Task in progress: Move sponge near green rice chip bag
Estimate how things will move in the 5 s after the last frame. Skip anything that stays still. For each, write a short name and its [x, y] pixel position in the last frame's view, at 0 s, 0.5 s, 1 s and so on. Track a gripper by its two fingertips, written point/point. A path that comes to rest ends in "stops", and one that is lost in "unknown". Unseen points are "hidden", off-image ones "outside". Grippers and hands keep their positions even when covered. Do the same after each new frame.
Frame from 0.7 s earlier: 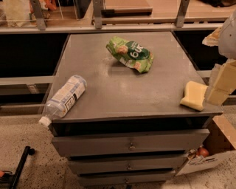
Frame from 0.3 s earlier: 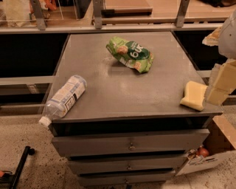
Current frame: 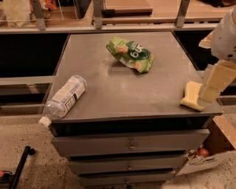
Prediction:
yellow sponge: [194, 96] [194, 96] [194, 96] [194, 96] [194, 96] [194, 97] [195, 97] [195, 98] [195, 98] [195, 98] [194, 88]
robot gripper: [201, 103]/[200, 45] [199, 104]/[199, 52] [197, 108]/[198, 61] [196, 113]/[197, 71] [195, 114]/[196, 80] [193, 114]/[194, 88] [194, 113]/[194, 92] [194, 112]/[195, 92] [194, 112]/[195, 93] [194, 112]/[195, 93] [193, 102]/[194, 83]

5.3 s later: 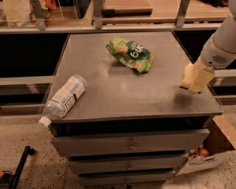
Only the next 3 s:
yellow sponge: [193, 78] [188, 77] [175, 75] [163, 73] [153, 70] [149, 68] [149, 66]
robot gripper: [192, 92]/[193, 73] [187, 91]/[188, 72] [174, 89]/[175, 70] [163, 86]/[164, 68] [153, 83]/[154, 65] [149, 80]/[150, 62] [148, 79]/[149, 62]

